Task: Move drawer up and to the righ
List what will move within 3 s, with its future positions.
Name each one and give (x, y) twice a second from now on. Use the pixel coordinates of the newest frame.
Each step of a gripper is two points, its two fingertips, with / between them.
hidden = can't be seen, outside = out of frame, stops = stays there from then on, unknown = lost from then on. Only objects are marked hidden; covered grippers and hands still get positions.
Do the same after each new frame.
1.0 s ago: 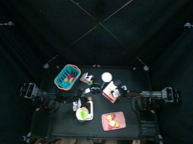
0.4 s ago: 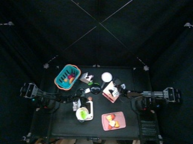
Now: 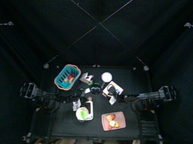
small wooden drawer box: (113, 92) (113, 92) (113, 91) (115, 90) (116, 89) stops
robot's right gripper: (105, 98)/(108, 94) (105, 101)/(106, 98) (107, 99)/(109, 97) (109, 98)/(111, 96) (111, 97)/(114, 95) (112, 97)/(114, 95) (109, 96)/(111, 94)

